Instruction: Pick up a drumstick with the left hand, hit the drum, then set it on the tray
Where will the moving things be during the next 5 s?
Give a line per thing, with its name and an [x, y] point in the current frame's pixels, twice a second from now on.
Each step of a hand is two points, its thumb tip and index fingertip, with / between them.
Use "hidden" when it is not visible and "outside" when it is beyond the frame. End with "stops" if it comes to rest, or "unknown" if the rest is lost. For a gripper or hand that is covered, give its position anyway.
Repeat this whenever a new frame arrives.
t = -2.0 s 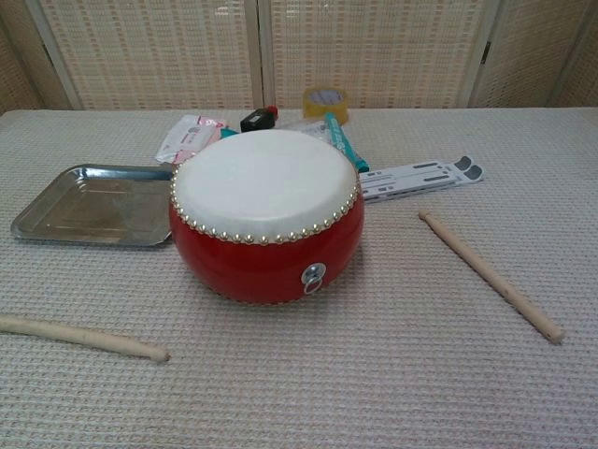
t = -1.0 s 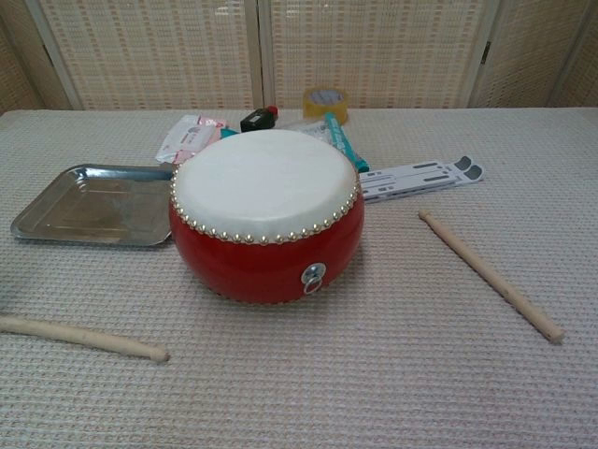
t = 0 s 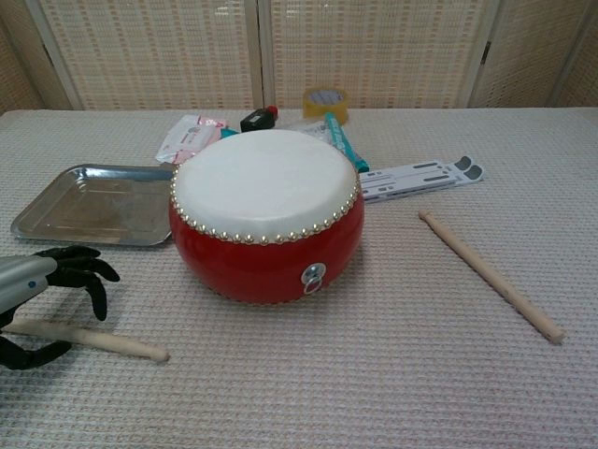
wooden drumstick: [80, 337] [80, 337] [90, 340] [93, 335] [56, 252] [40, 225] [36, 222] [40, 212] [50, 196] [42, 203] [40, 206]
left robot hand: [69, 345]/[102, 318] [79, 352]/[105, 328] [80, 351]/[105, 335] [85, 341]/[104, 327] [60, 263]/[68, 243] [15, 211]/[16, 182] [10, 203]/[13, 180] [36, 209]/[39, 187] [53, 197]/[53, 178] [50, 203]/[55, 183] [59, 205]/[61, 187]

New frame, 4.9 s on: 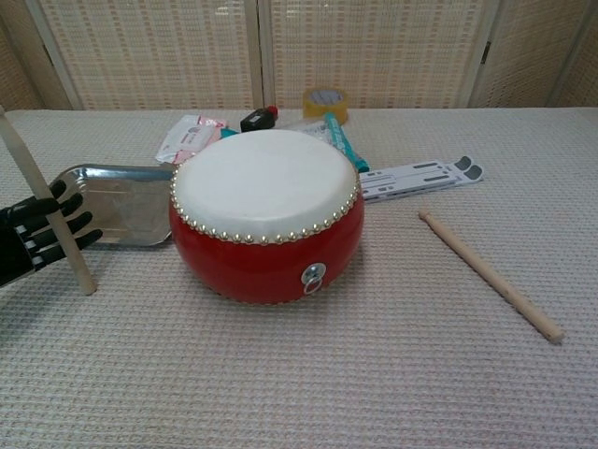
wooden drumstick: [45, 199] [21, 233] [21, 243] [23, 245] [28, 249] [30, 249] [27, 252] [15, 294] [41, 254] [52, 240] [52, 203]
left robot hand: [57, 204]/[64, 185] [65, 209]/[50, 195] [66, 215]/[50, 200] [48, 206]/[58, 212] [64, 223]/[75, 240] [83, 276]/[40, 258] [82, 300]/[37, 278] [50, 334]/[37, 305] [53, 332]/[40, 304] [56, 321]/[31, 295] [47, 272]/[23, 244]

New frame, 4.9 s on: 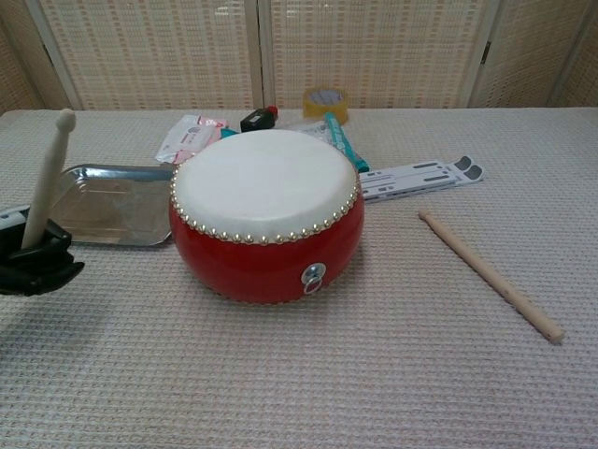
wooden drumstick: [39, 211] [103, 171] [159, 146] [165, 147] [171, 144] [174, 137] [179, 142] [182, 121] [182, 135] [169, 107] [171, 113]
left robot hand: [40, 285]/[13, 257] [77, 218]/[61, 191] [110, 170]/[105, 143] [116, 172]/[111, 146] [122, 171]/[117, 145] [126, 167]/[124, 142] [130, 170]/[127, 145] [136, 159]/[130, 130] [135, 169]/[129, 141] [124, 149]/[114, 119] [126, 156]/[116, 127]

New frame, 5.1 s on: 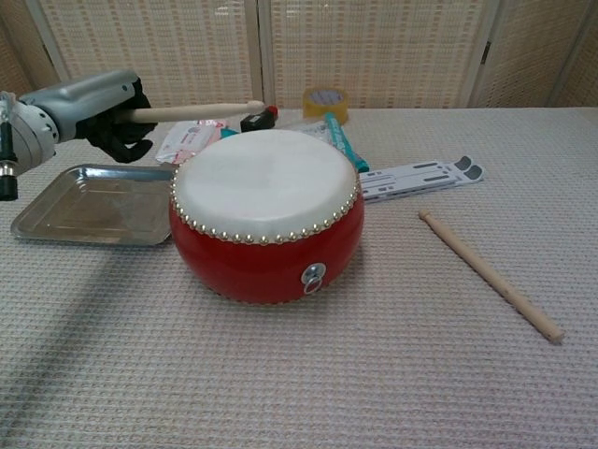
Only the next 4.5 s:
wooden drumstick: [172, 114] [176, 147] [98, 59] [92, 126] [126, 154] [140, 165] [152, 187] [153, 183] [147, 187] [143, 189]
left robot hand: [126, 157]/[117, 128] [123, 174]/[124, 149] [69, 114]/[52, 80] [47, 159]/[44, 136] [72, 176]/[75, 156] [92, 181]/[125, 171] [109, 191]/[135, 149] [99, 176]/[122, 120] [58, 141]/[77, 94] outside

